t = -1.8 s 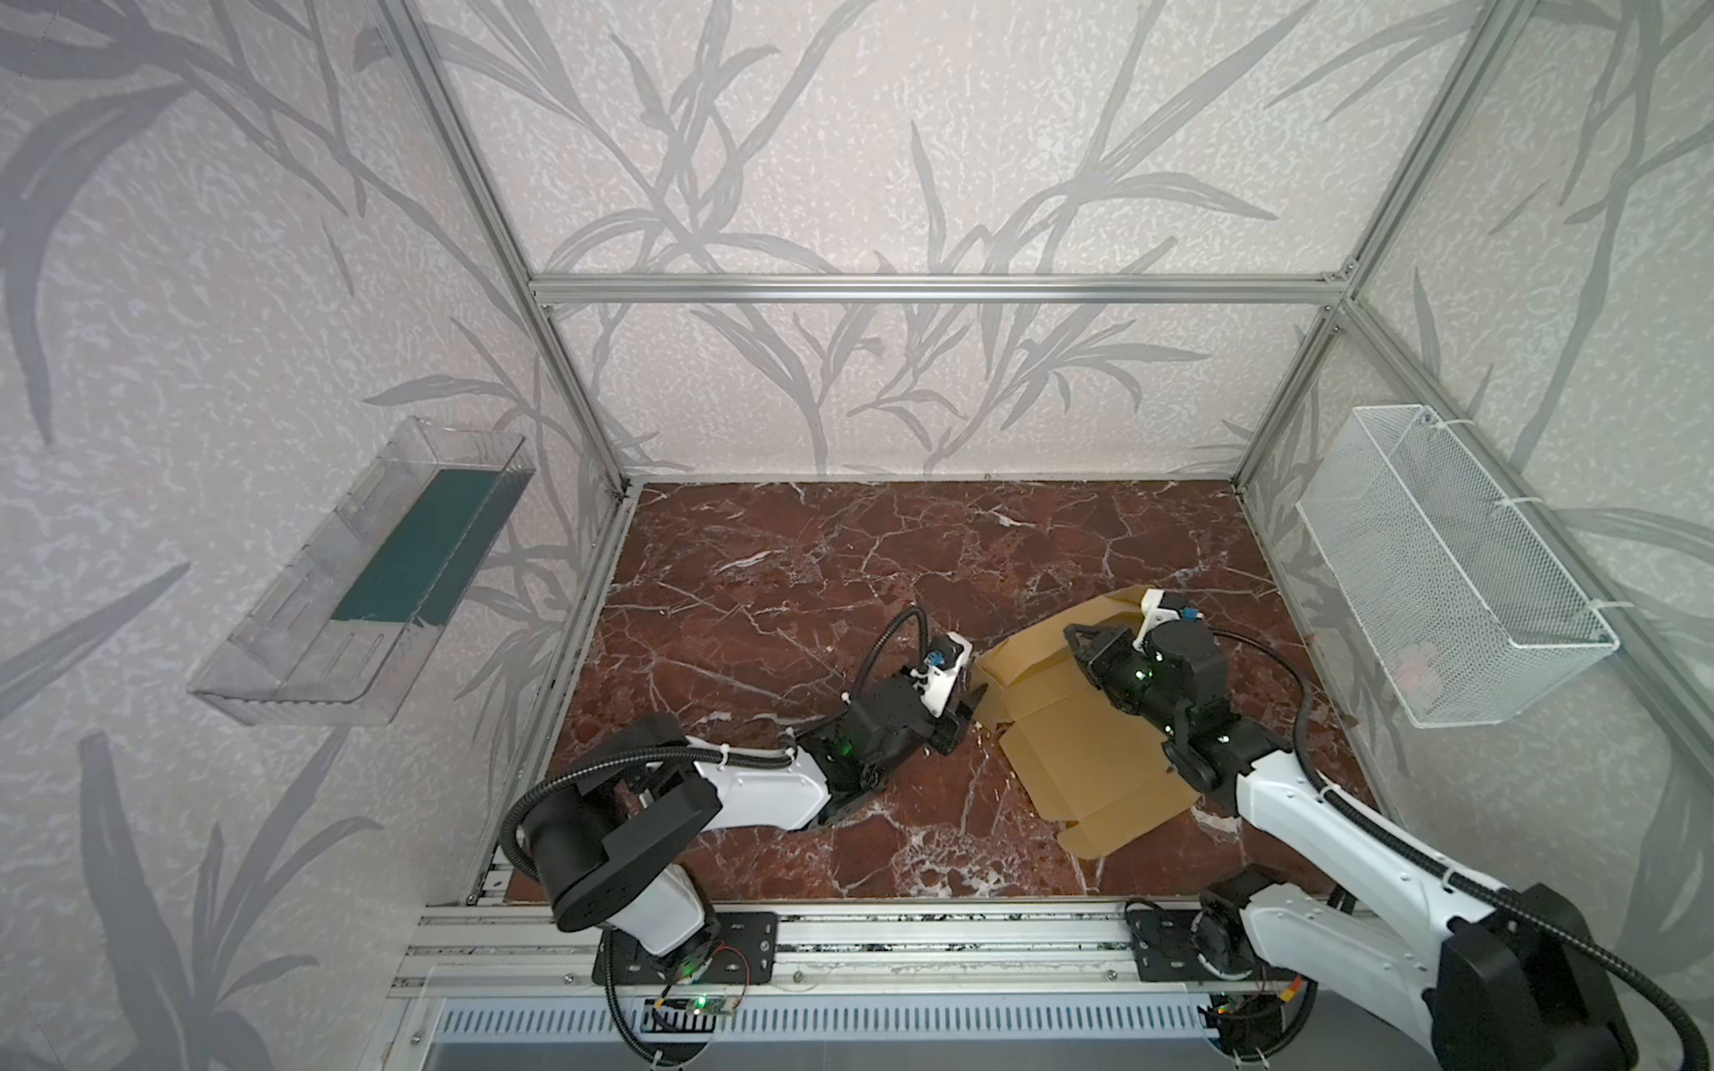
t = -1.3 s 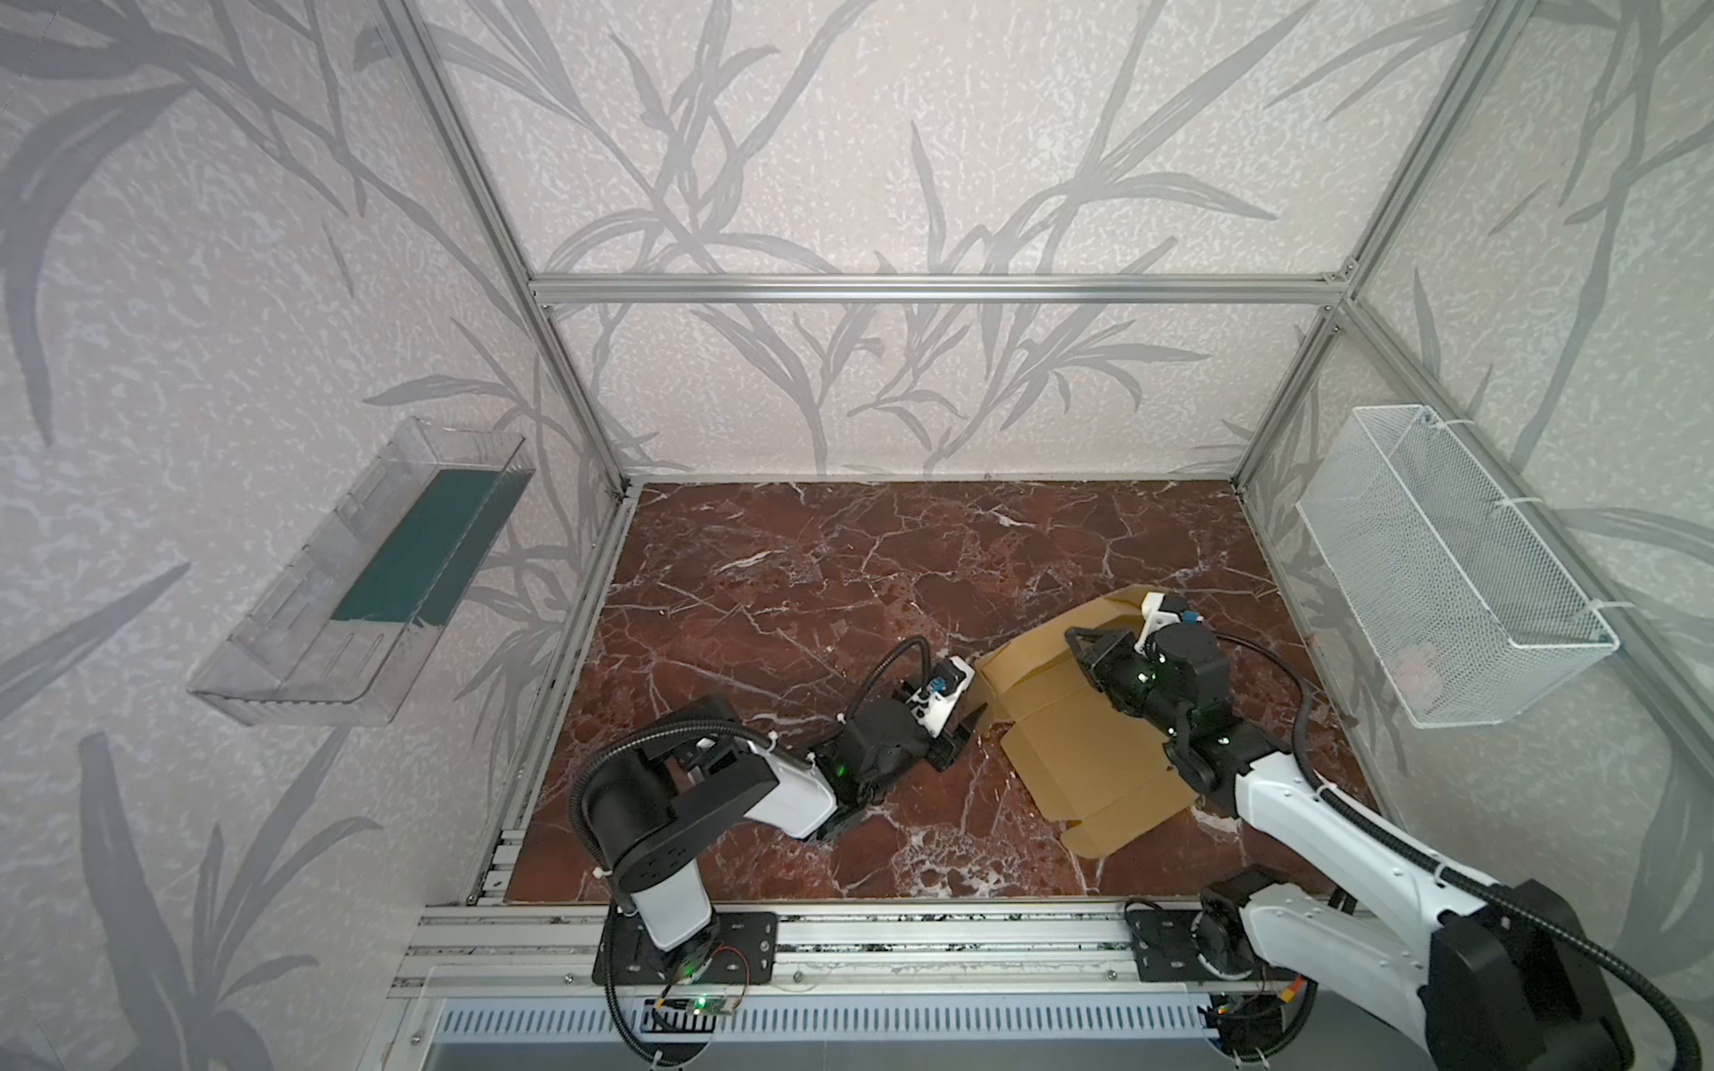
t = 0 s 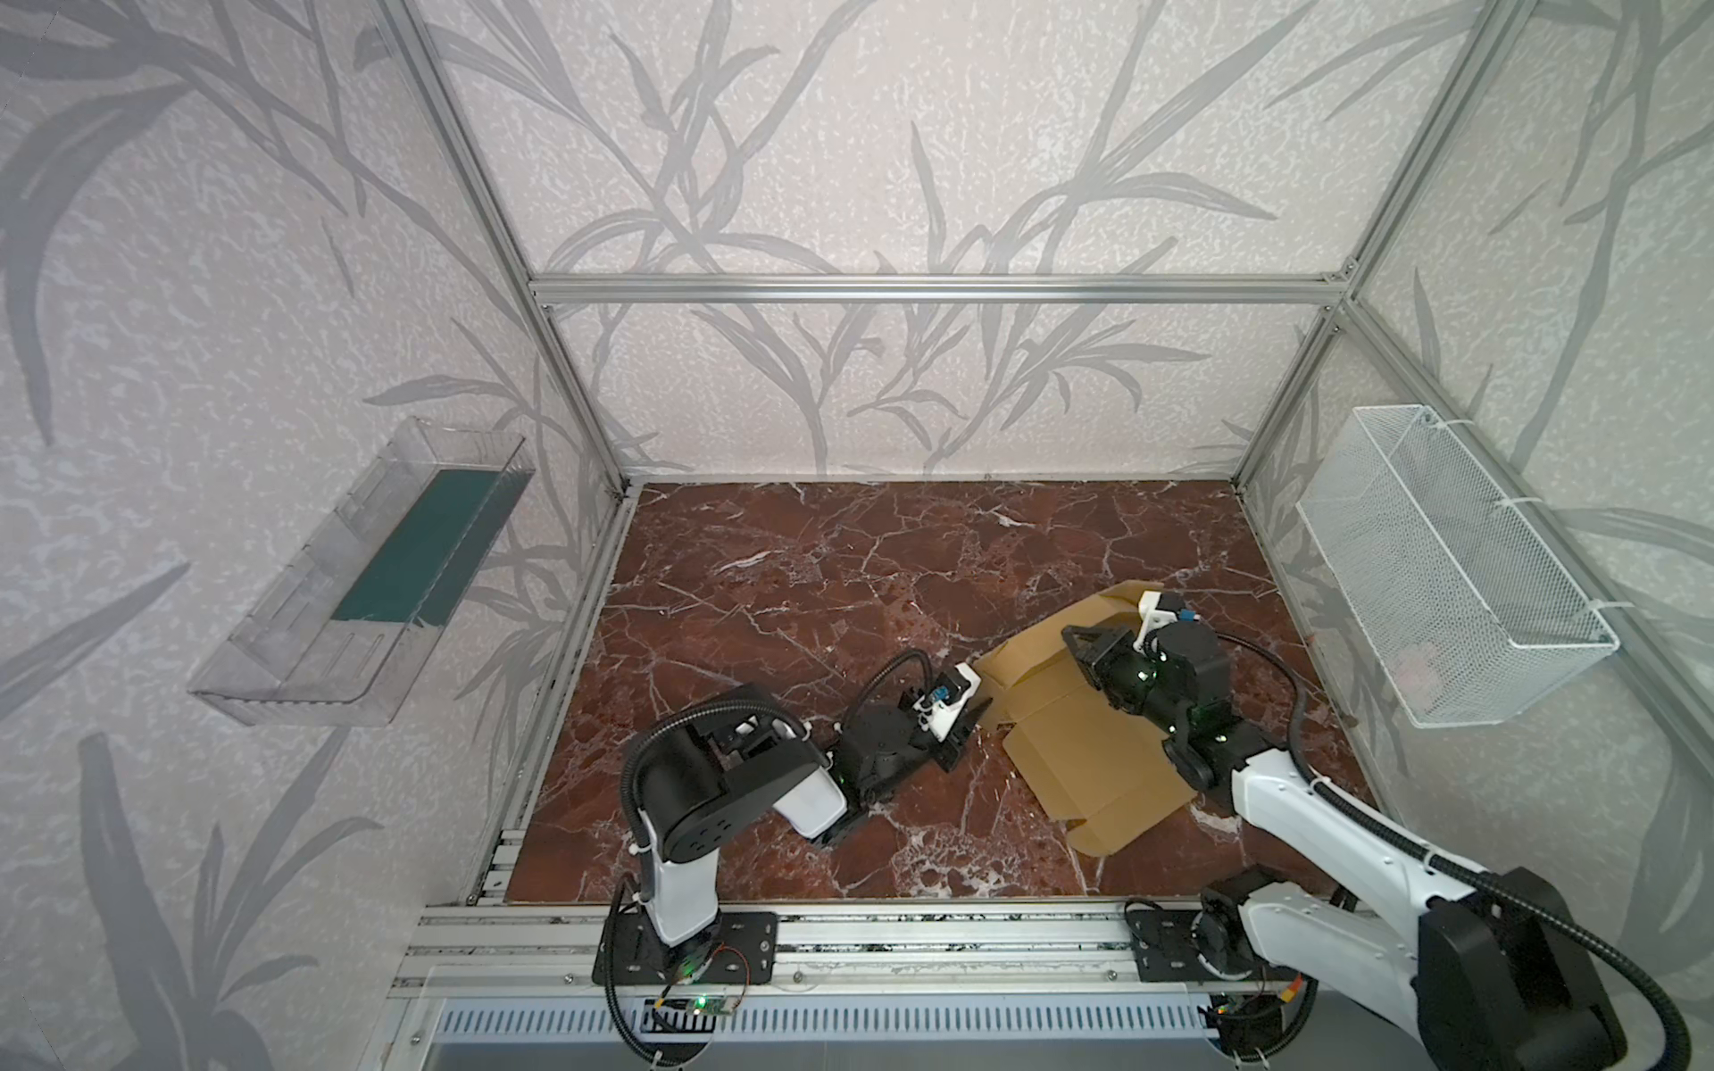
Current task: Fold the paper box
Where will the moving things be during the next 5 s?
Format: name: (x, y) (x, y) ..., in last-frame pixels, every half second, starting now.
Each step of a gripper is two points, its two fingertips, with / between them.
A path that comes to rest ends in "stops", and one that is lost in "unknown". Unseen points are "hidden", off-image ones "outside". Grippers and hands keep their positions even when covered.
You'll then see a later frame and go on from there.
robot's left gripper: (974, 683)/(991, 702) (986, 684)/(998, 697) (996, 689)/(1009, 704) (1013, 694)/(1027, 710) (1013, 695)/(1030, 712) (1010, 686)/(1028, 704) (1007, 679)/(1027, 697) (999, 685)/(1021, 704) stops

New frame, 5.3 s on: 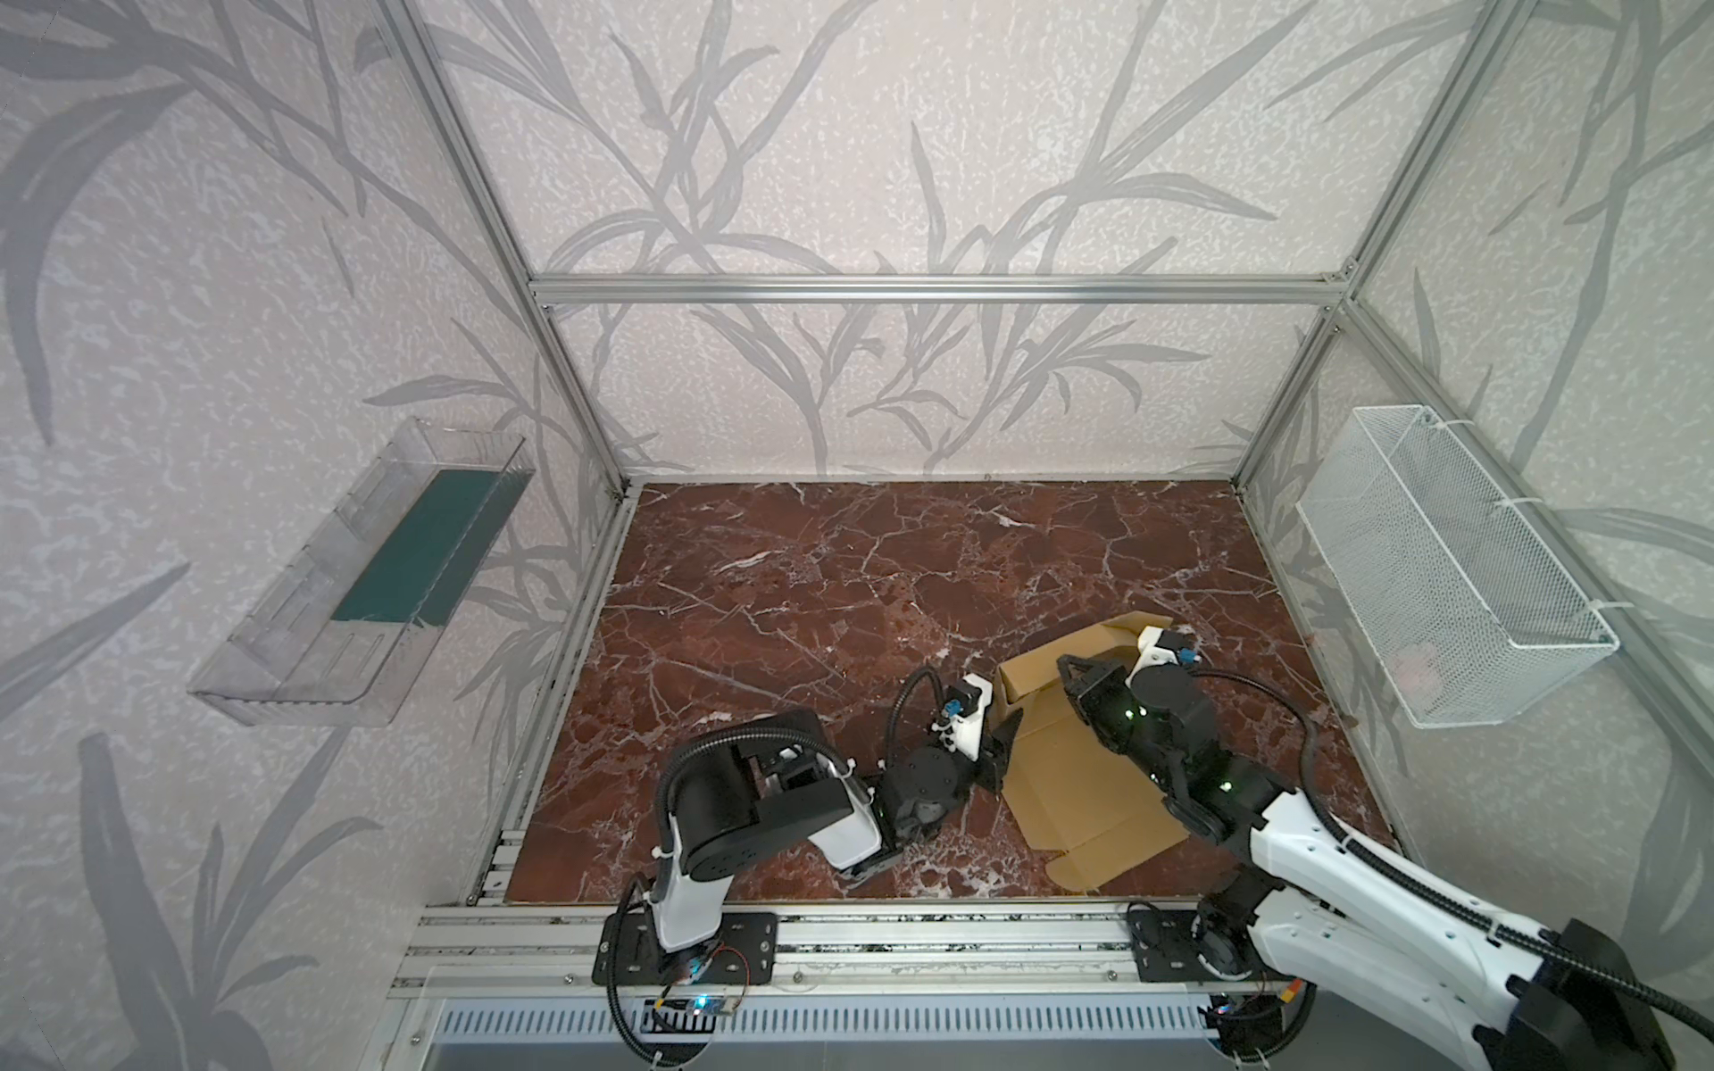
brown cardboard box: (1098, 744) (1095, 751) (1095, 757) (1092, 764) (1085, 771) (1076, 777) (1046, 784) (981, 794) (968, 806) stops
robot's left gripper: (996, 697)/(1021, 711) (995, 699)/(1019, 711) (1001, 698)/(1021, 708) (1003, 699)/(1017, 706) (1007, 697)/(1012, 699) (1017, 693)/(1017, 694) (984, 692)/(984, 692) (926, 699)/(926, 699) (917, 701)/(917, 702) stops
robot's right gripper: (1061, 659)/(1062, 660) (1057, 666)/(1058, 667) (1061, 668)/(1061, 669) (1061, 670)/(1061, 671) (1062, 669)/(1063, 670) (1046, 671)/(1052, 682) (1046, 665)/(1067, 691) (1049, 666)/(1080, 678) (1026, 696)/(1064, 699) (1022, 714)/(1060, 716) (1010, 715)/(1043, 717)

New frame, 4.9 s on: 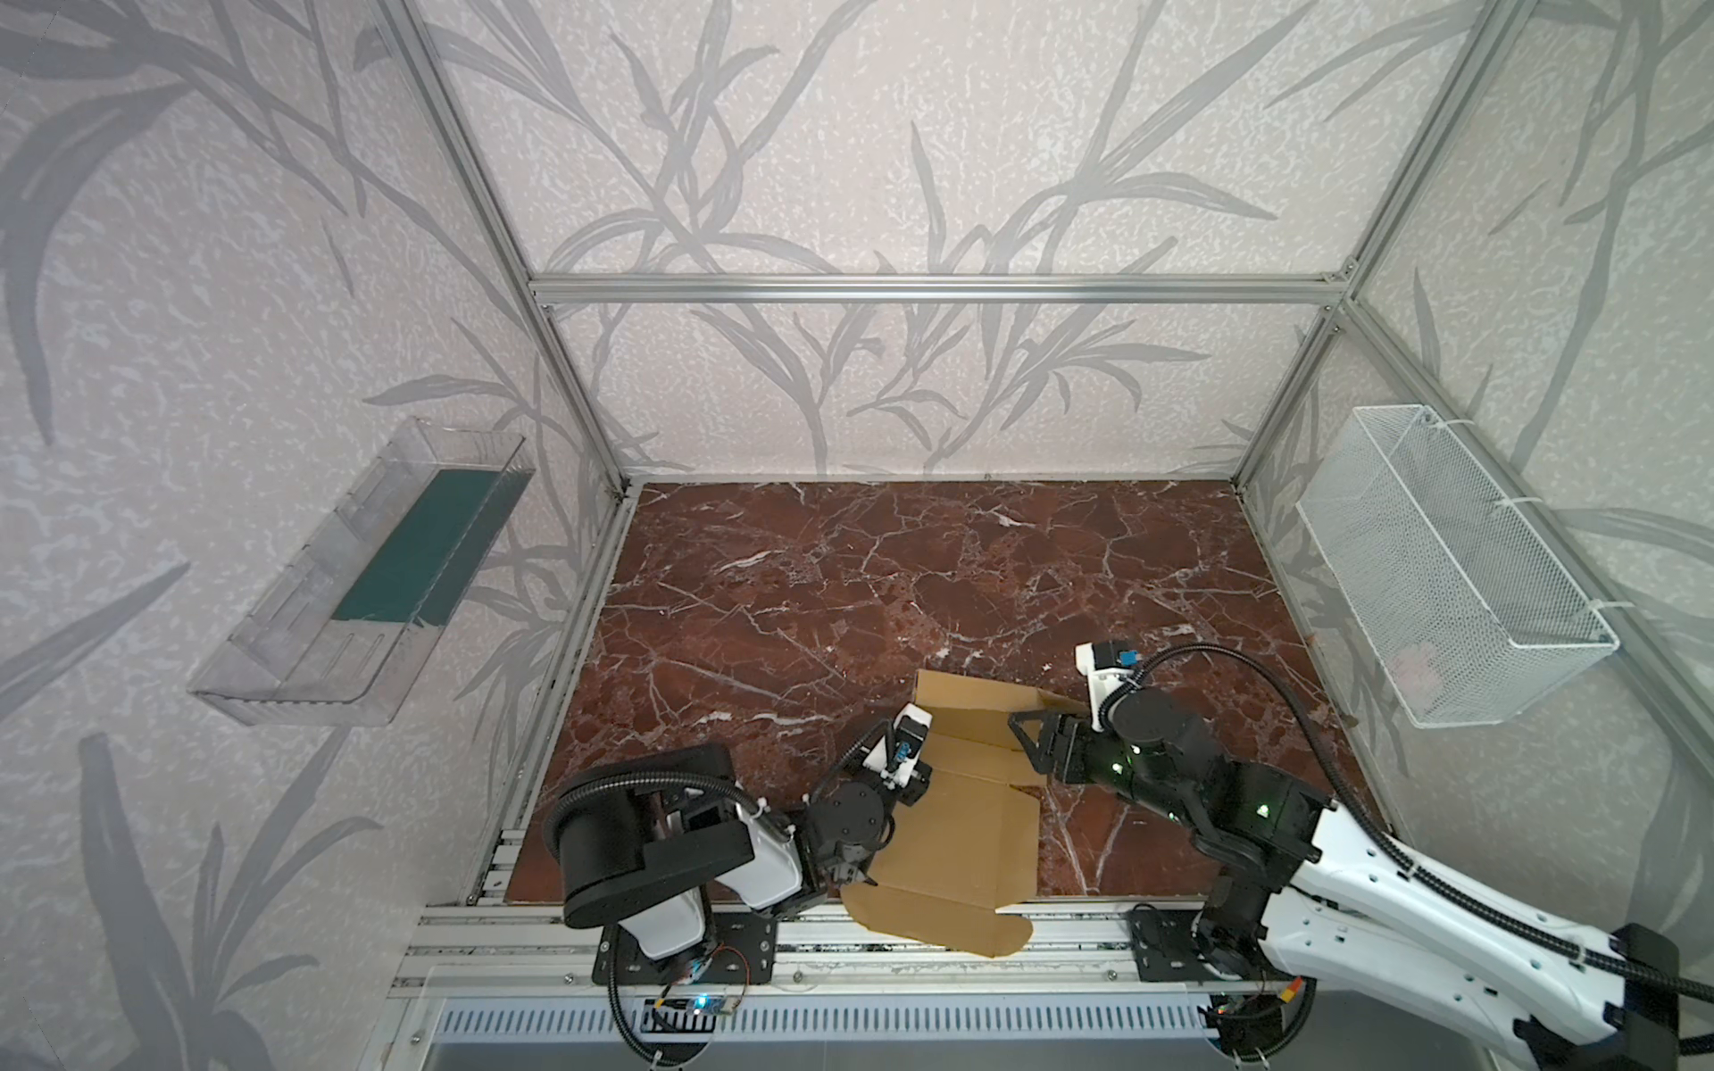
brown cardboard box: (964, 809) (967, 811) (972, 814) (956, 801) (933, 783) (928, 769) (943, 763) (951, 765) (951, 763) (946, 773) (940, 780)
robot's left gripper: (914, 708)/(914, 708) (918, 712)/(919, 712) (920, 713)/(921, 714) (914, 709)/(914, 709) (865, 695)/(865, 695) (844, 680)/(844, 680) (860, 675)/(860, 675) stops
robot's right gripper: (1012, 717)/(1047, 719) (1013, 710)/(1035, 715) (1019, 719)/(1031, 723) (1047, 710)/(1060, 715) (1067, 733)/(1084, 738) (1031, 744)/(1045, 747) (1030, 729)/(1040, 725) (1034, 722)/(1045, 721) (1096, 699)/(1117, 700) (1078, 679)/(1102, 682) (1044, 696)/(1058, 693)

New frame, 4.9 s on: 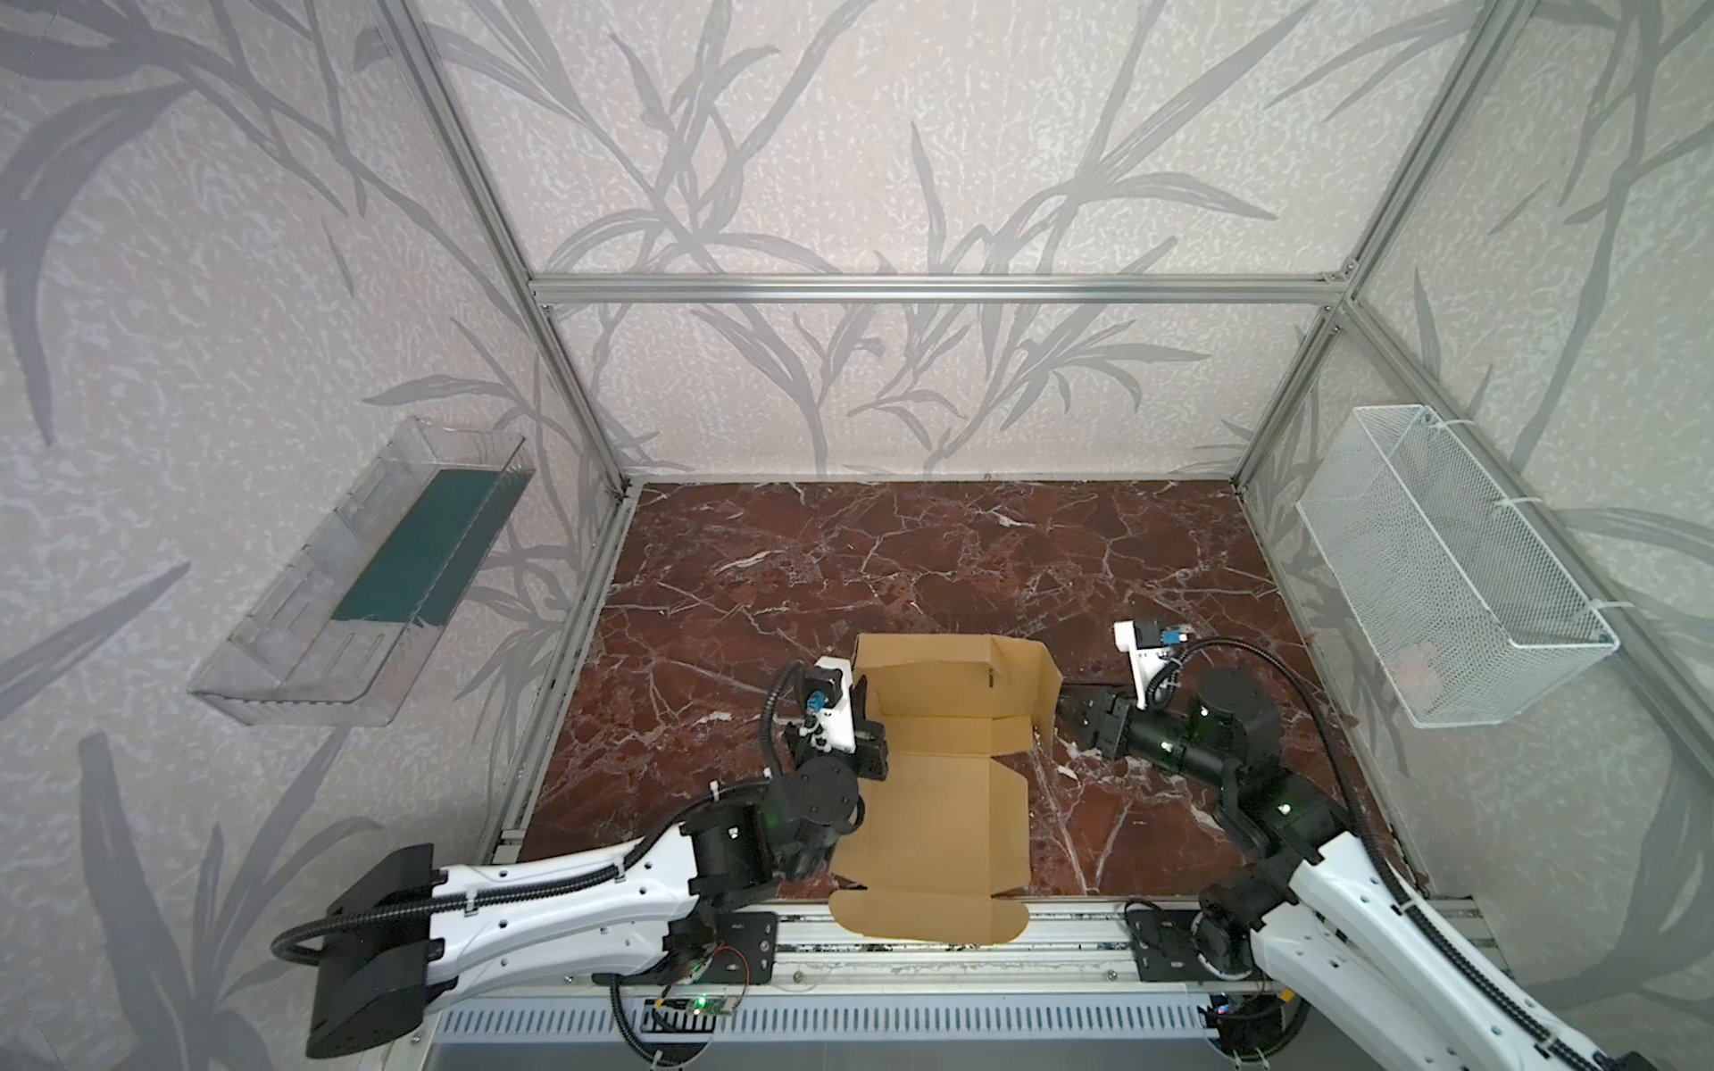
brown cardboard box: (940, 779) (944, 783) (949, 786) (952, 788) (959, 793) (974, 794) (989, 796) (1001, 798) (1013, 798) stops
robot's left gripper: (864, 679)/(864, 679) (871, 682)/(872, 682) (876, 684)/(876, 684) (881, 685)/(881, 685) (887, 693)/(887, 694) (905, 705)/(905, 705) (918, 715)/(919, 715) (930, 719)/(930, 719) (950, 718)/(950, 719) (960, 716)/(960, 716) (965, 710)/(965, 710)
robot's right gripper: (1046, 691)/(1060, 688) (1034, 707)/(1046, 703) (1028, 713)/(1038, 708) (1012, 726)/(1022, 719) (1011, 720)/(1021, 716) (1002, 714)/(1013, 710) (1008, 712)/(1021, 709) (1020, 707)/(1031, 706) (1035, 706)/(1043, 707) (1048, 707)/(1052, 707) (1051, 703)/(1053, 704)

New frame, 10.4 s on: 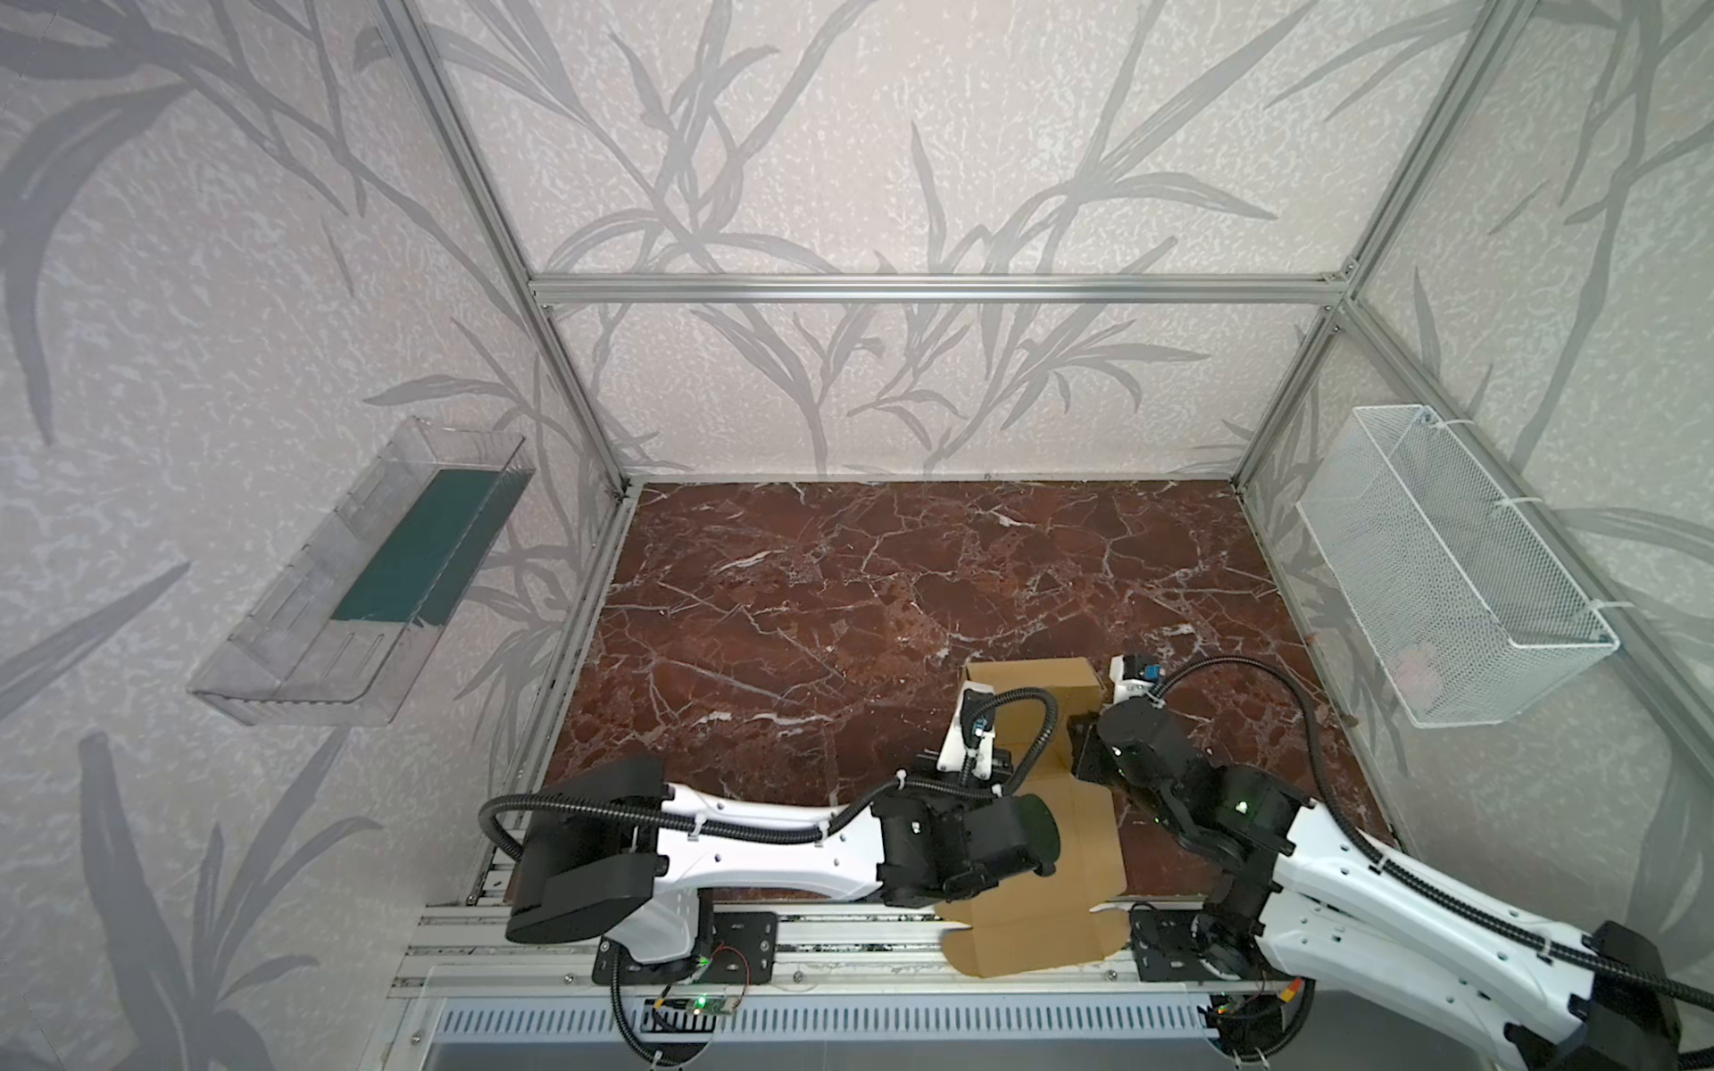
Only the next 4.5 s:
brown cardboard box: (1034, 817) (1031, 817) (1020, 819) (1017, 828) (1014, 833) (1012, 838) (1012, 841) (1008, 842) (1003, 833) (1004, 827)
robot's left gripper: (962, 708)/(962, 708) (959, 707)/(959, 708) (956, 706)/(956, 706) (950, 725)/(950, 725) (949, 723)/(949, 723) (942, 726)/(956, 730) (927, 742)/(955, 751) (945, 745)/(950, 746) (949, 727)/(949, 728) (961, 711)/(962, 712)
robot's right gripper: (1072, 719)/(1088, 723) (1076, 720)/(1101, 725) (1066, 725)/(1092, 729) (1059, 717)/(1088, 720) (1063, 718)/(1094, 721) (1052, 730)/(1084, 731) (1047, 733)/(1079, 734) (1045, 731)/(1077, 733) (1071, 693)/(1107, 694) (1117, 623)/(1170, 635)

